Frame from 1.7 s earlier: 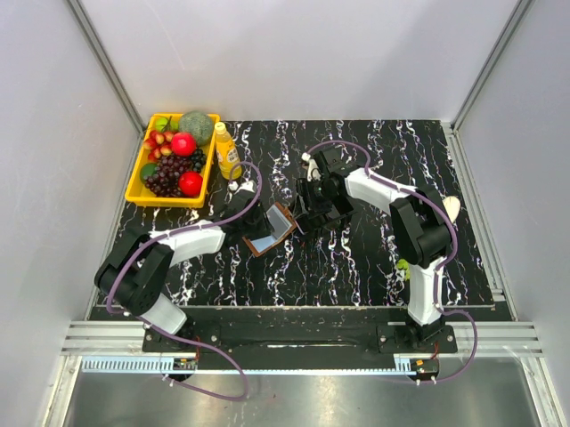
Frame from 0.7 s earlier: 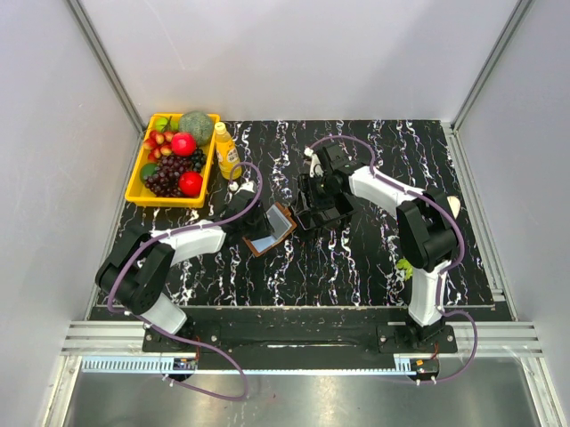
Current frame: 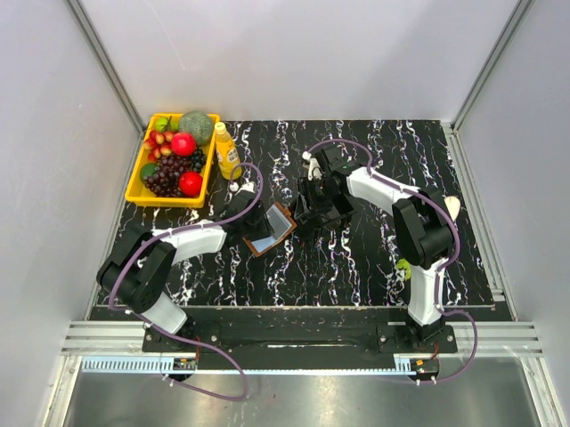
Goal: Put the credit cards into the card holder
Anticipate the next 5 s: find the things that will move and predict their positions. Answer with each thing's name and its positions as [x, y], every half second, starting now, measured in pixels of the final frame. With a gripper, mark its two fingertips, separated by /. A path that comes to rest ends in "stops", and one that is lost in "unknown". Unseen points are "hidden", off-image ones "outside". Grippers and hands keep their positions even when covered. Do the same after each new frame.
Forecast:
robot's right gripper: [297, 217]/[307, 216] [308, 211]/[323, 208] [308, 211]/[325, 206] [307, 214]/[325, 207] [303, 221]/[319, 214] [302, 219]/[317, 213] [300, 221]/[317, 215] [302, 225]/[318, 221] [308, 224]/[322, 222] [307, 222]/[322, 219] [311, 220]/[317, 218]

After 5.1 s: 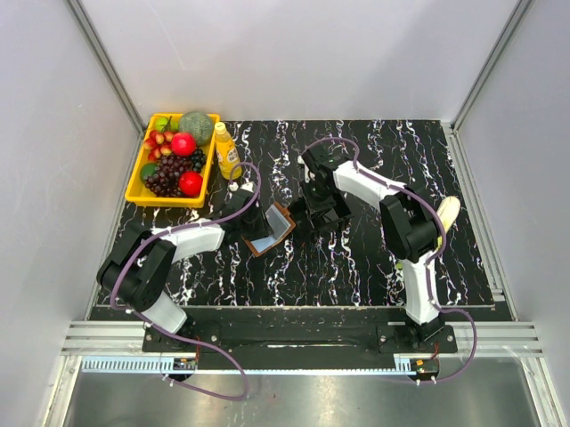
robot's right gripper: [312, 218]/[315, 217] [314, 211]/[314, 211] [304, 213]/[304, 213] [305, 213]/[305, 213] [310, 214]/[310, 214] [315, 213]/[315, 213] [311, 210]/[322, 209] [313, 211]/[317, 210] [315, 201]/[315, 201] [311, 205]/[311, 205] [307, 211]/[311, 210]

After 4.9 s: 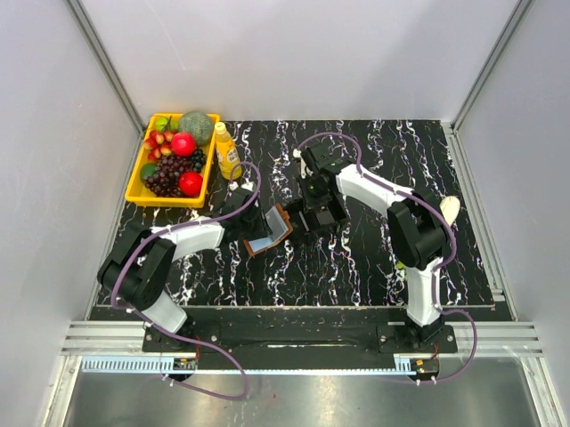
dark credit card: [311, 216] [311, 216] [311, 216] [309, 214] [307, 202] [293, 204] [276, 211] [271, 223] [269, 227] [269, 228] [265, 232]
robot's left gripper: [267, 233]/[271, 232] [267, 233]/[271, 232] [267, 233]/[271, 232] [267, 233]/[271, 232] [267, 232]/[271, 232] [263, 221]/[267, 220] [243, 228]/[248, 227] [244, 235]/[248, 234] stops
robot's right gripper: [307, 210]/[307, 210] [304, 218]/[316, 214] [306, 217]/[306, 217] [305, 212]/[305, 212] [312, 195]/[312, 195] [303, 192]/[303, 192] [278, 202]/[278, 202] [273, 214]/[273, 214] [273, 220]/[273, 220] [272, 217]/[272, 217] [269, 224]/[269, 224]

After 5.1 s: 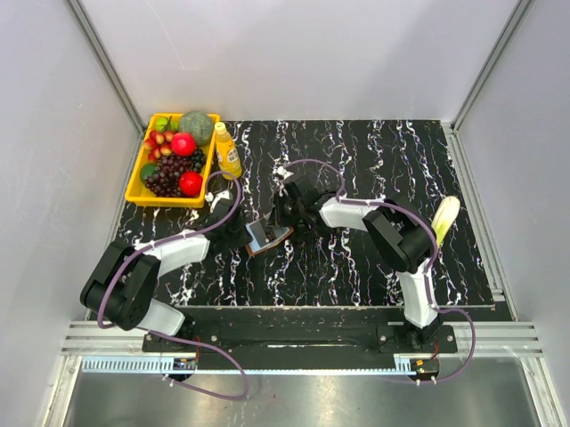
black plastic tray: [314, 214] [314, 214] [314, 214] [314, 213] [315, 209] [323, 200] [331, 194] stops
dark credit card: [264, 233] [260, 237] [258, 240] [257, 244] [256, 246] [256, 246] [256, 246] [257, 245] [258, 243] [259, 242] hidden
robot's left gripper: [247, 239]/[250, 237] [247, 239]/[251, 238] [247, 239]/[250, 238] [237, 235]/[243, 233] [235, 237]/[241, 235] [234, 240]/[241, 238] [234, 247]/[241, 244] [237, 251]/[244, 248] [247, 245]/[251, 243] [250, 244]/[253, 242] [236, 246]/[245, 243]
robot's right gripper: [268, 225]/[268, 225] [266, 233]/[266, 233] [265, 234]/[265, 234] [262, 231]/[271, 228] [286, 246]/[291, 245] [314, 224]/[322, 224] [295, 236]/[306, 233] [293, 238]/[304, 232] [289, 234]/[299, 229] [270, 243]/[280, 239] [270, 244]/[280, 240]

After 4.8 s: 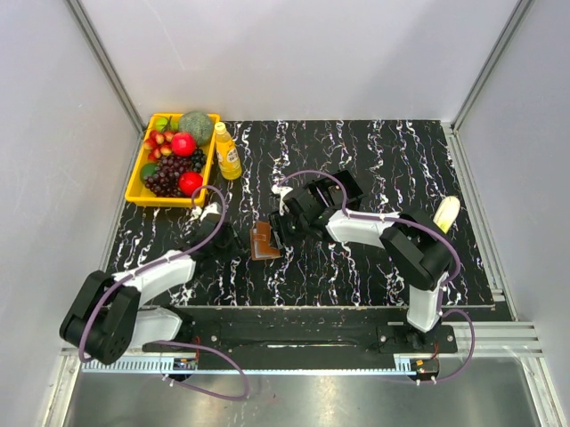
robot's left gripper: [238, 249]/[245, 246] [240, 246]/[249, 242] [244, 242]/[253, 238] [245, 245]/[254, 241] [241, 248]/[251, 244] [243, 246]/[253, 242] [245, 243]/[254, 238] [255, 227]/[257, 226] [262, 220]/[263, 219] [251, 213]/[254, 212] [229, 238]/[244, 230]

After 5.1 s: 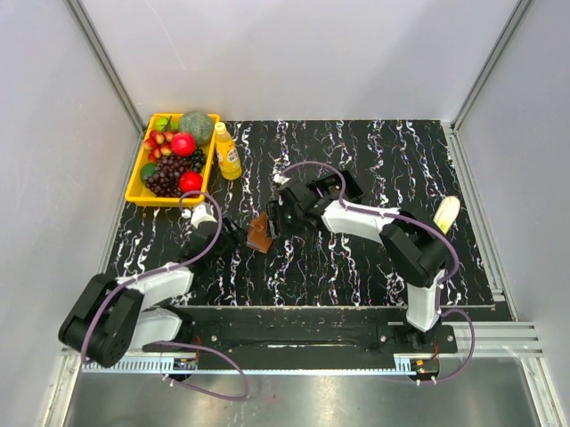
brown leather card holder: [260, 233] [264, 235] [267, 237] [271, 240] [275, 240] [278, 237] [278, 238] [278, 242] stops
robot's left gripper: [230, 240]/[245, 231] [244, 231]/[258, 223] [256, 232]/[261, 226] [269, 243]/[275, 240] [269, 238]/[276, 236] [267, 237]/[277, 236] [266, 221]/[276, 220] [267, 217]/[277, 216] [268, 236]/[278, 235] [265, 244]/[276, 244] [263, 243]/[275, 244]
robot's right gripper: [268, 236]/[282, 233] [264, 228]/[278, 229] [265, 228]/[279, 230] [261, 229]/[276, 230] [257, 229]/[271, 231] [262, 230]/[275, 234] [282, 237]/[290, 240] [291, 241]/[302, 244] [297, 238]/[311, 237] [293, 255]/[309, 251] [296, 254]/[309, 243]

